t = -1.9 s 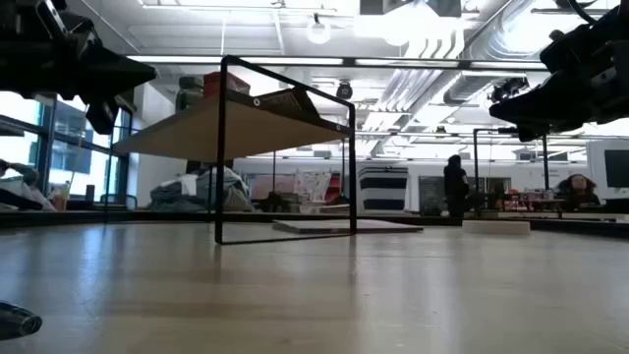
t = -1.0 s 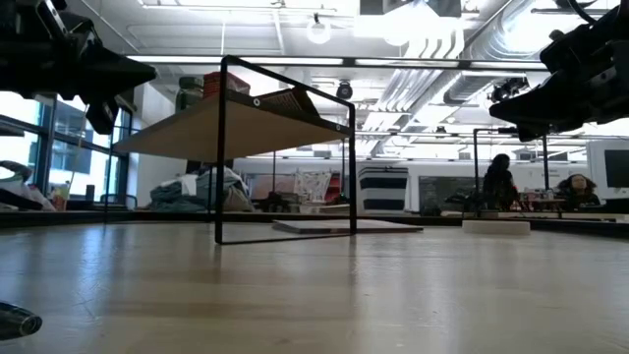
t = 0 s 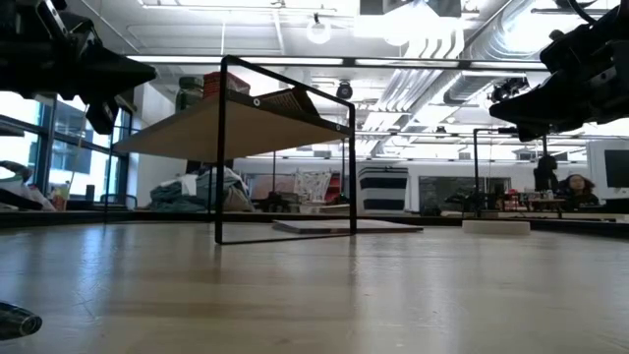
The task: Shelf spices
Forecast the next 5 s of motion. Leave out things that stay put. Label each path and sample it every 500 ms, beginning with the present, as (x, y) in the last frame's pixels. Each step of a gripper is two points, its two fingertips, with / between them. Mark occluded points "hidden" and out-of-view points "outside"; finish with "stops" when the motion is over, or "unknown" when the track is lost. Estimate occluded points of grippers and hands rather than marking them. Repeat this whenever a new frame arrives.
robot's left gripper: (155, 73)/(155, 72) (156, 74)/(156, 74) (157, 75)/(157, 74) outside outside outside (112, 16)/(112, 16) (141, 53)/(141, 53) (150, 35)/(150, 35) stops
robot's right gripper: (489, 113)/(489, 113) (489, 113)/(489, 113) (489, 113)/(489, 113) (489, 113)/(489, 113) (498, 12)/(498, 12) outside (351, 26)/(351, 26) (372, 77)/(372, 77) (351, 108)/(351, 108) (344, 122)/(344, 122) (355, 123)/(355, 123)

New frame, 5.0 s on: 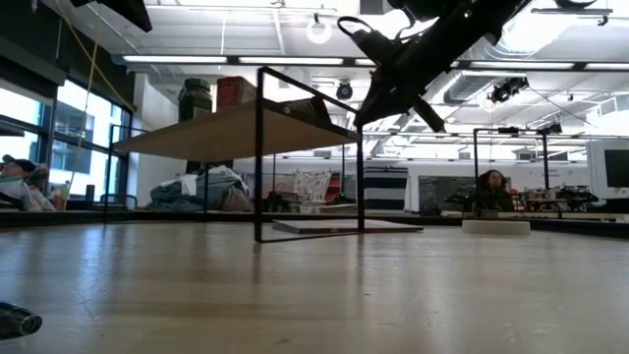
wooden shelf with black frame: (241, 139) (253, 143) (253, 143) (253, 143) (253, 143) (253, 143) (267, 141) (280, 139) (294, 137) (303, 135) (303, 135)
spice jar with cream lid: (189, 111) (198, 111) (198, 111) (198, 111) (198, 111) (198, 111) (208, 107) (214, 102) (224, 96) (227, 91) (227, 91)
green spice jar: (197, 105) (210, 106) (210, 106) (210, 106) (210, 106) (210, 106) (225, 102) (236, 97) (251, 91) (258, 87) (258, 87)
red spice tin: (236, 101) (258, 105) (258, 105) (258, 105) (258, 105) (258, 105) (280, 102) (298, 99) (323, 95) (335, 91) (336, 91)
robot's left gripper: (151, 32)/(151, 32) (152, 32)/(152, 32) (129, 68)/(129, 68) (129, 117)/(129, 117) (135, 127)/(135, 127) (135, 135)/(135, 135) (141, 135)/(141, 135) (136, 125)/(136, 125) (139, 115)/(139, 115) (127, 103)/(127, 103) (139, 102)/(139, 102)
robot's right gripper: (355, 123)/(355, 123) (382, 132)/(382, 132) (403, 104)/(403, 104) (408, 97)/(408, 97) (407, 96)/(407, 96) (406, 96)/(406, 96) (406, 96)/(406, 96) (406, 96)/(406, 96) (413, 105)/(413, 105) (441, 101)/(441, 101) (473, 115)/(473, 115)

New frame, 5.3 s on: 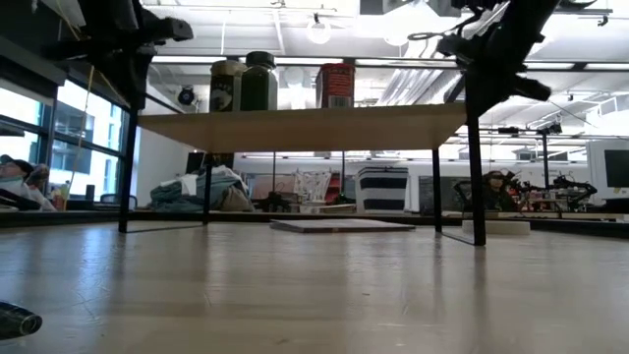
wooden shelf with black frame: (304, 135) (306, 128) (307, 119) (305, 108) stops
spice jar with cream lid: (227, 91) (220, 74) (211, 56) (195, 38) (193, 30) stops
green spice jar: (258, 87) (262, 70) (261, 53) (247, 35) (243, 28) stops
red spice tin: (336, 91) (345, 82) (352, 70) (351, 50) (353, 42) stops
robot's left gripper: (141, 110)/(141, 110) (133, 134)/(133, 134) (113, 129)/(113, 129) (104, 130)/(104, 130) (107, 117)/(107, 117) (94, 90)/(94, 90) outside outside outside outside (203, 32)/(176, 5)
robot's right gripper: (461, 124)/(461, 124) (445, 130)/(445, 130) (448, 122)/(448, 122) (472, 110)/(472, 110) (480, 105)/(480, 105) (493, 96)/(493, 96) (506, 65)/(506, 65) (502, 59)/(502, 59) stops

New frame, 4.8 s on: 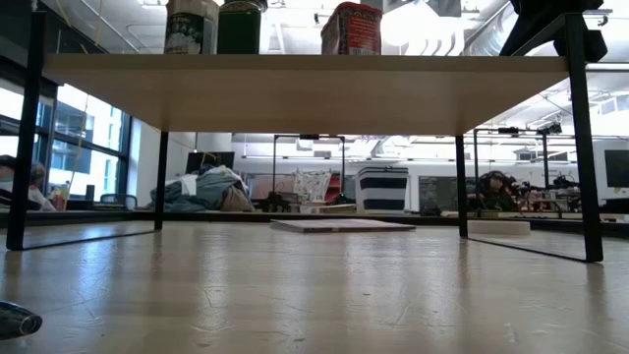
robot's left gripper: (208, 15)/outside (206, 42)/(179, 16) (210, 42)/(190, 22) outside outside outside outside outside outside outside (260, 14)/outside
robot's right gripper: (501, 58)/(501, 58) (501, 58)/(501, 58) (499, 58)/(499, 58) (498, 58)/(498, 58) (478, 3)/(478, 3) outside outside outside outside outside outside

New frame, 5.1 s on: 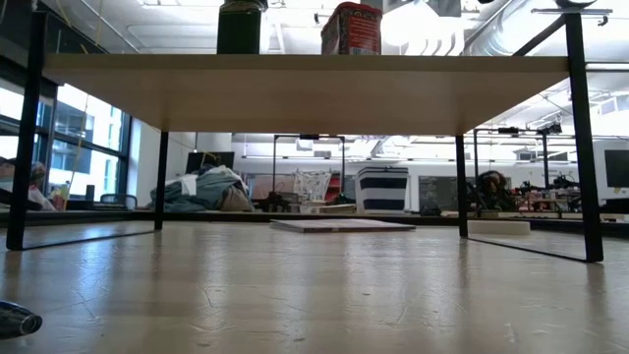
green spice jar: (242, 28) (243, 29) (243, 29) (211, 6) hidden hidden (56, 140) (62, 92) (100, 84) (58, 148) (50, 160)
robot's left gripper: (259, 19)/outside (256, 37)/(234, 4) (262, 57)/(243, 32) (234, 24)/(218, 5) outside (22, 65)/outside (116, 113)/(26, 89) (139, 65)/(52, 20) (172, 44)/outside (127, 104)/(35, 63) (145, 95)/(25, 33)

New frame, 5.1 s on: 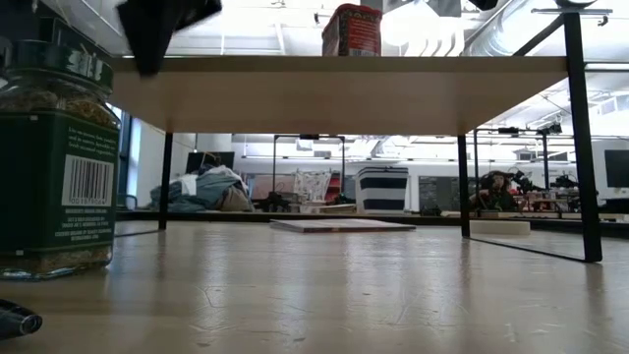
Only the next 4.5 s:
red spice tin: (352, 43) (352, 43) (352, 43) (352, 43) (333, 34) (317, 25) (316, 23) (314, 22) (313, 22) (302, 21)
robot's left gripper: (152, 68)/outside outside (272, 27)/outside (288, 31)/(280, 2) (225, 38)/(208, 8) (236, 26)/outside (279, 37)/(260, 30) (289, 42)/(275, 25) (287, 40)/(275, 20) (271, 23)/outside
robot's right gripper: outside outside (387, 4)/(387, 4) (373, 61)/(373, 61) (344, 29)/(344, 29) outside outside outside (337, 3)/(337, 3) (337, 13)/(337, 13)

